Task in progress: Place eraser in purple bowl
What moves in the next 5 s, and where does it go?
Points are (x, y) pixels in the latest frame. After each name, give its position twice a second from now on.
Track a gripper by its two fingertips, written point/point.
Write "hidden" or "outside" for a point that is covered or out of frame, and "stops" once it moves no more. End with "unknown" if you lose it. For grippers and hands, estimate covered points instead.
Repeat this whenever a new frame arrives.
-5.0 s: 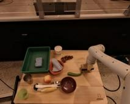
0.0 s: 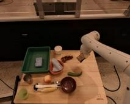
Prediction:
wooden board eraser: (83, 57) (82, 57) (80, 58) (79, 58) (77, 58) (76, 59) (75, 59) (73, 60) (72, 60) (70, 60) (69, 61)
robot's right gripper: (83, 56)/(82, 56) (82, 55)/(81, 55) (80, 54)/(80, 54) (78, 54)/(77, 53) (76, 54)/(75, 53) (74, 55)/(74, 55) (73, 56)/(72, 56) (72, 57)/(71, 57) (70, 58)/(69, 58) (69, 59)/(68, 59) (68, 60)/(68, 59)

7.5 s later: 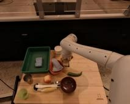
wooden board eraser: (66, 61) (66, 61) (66, 65) (65, 69) (66, 74) (67, 77) (67, 79) (68, 80) (68, 81) stops
robot's right gripper: (66, 61)/(65, 61) (66, 61)/(65, 61) (65, 65)/(64, 65) (64, 69)/(64, 69) (65, 74)/(64, 74) (66, 77)/(65, 77) (67, 79)/(66, 79) (67, 80)/(66, 80) (68, 81)/(67, 81) (68, 81)/(67, 81) (71, 82)/(64, 81)

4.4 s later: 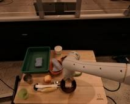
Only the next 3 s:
wooden board eraser: (69, 81) (69, 82) (68, 82) (68, 84) (68, 86) stops
robot's right gripper: (68, 81)/(67, 81) (70, 81)/(64, 81) (75, 82)/(60, 81) (75, 82)/(60, 81) (74, 82)/(60, 81) stops

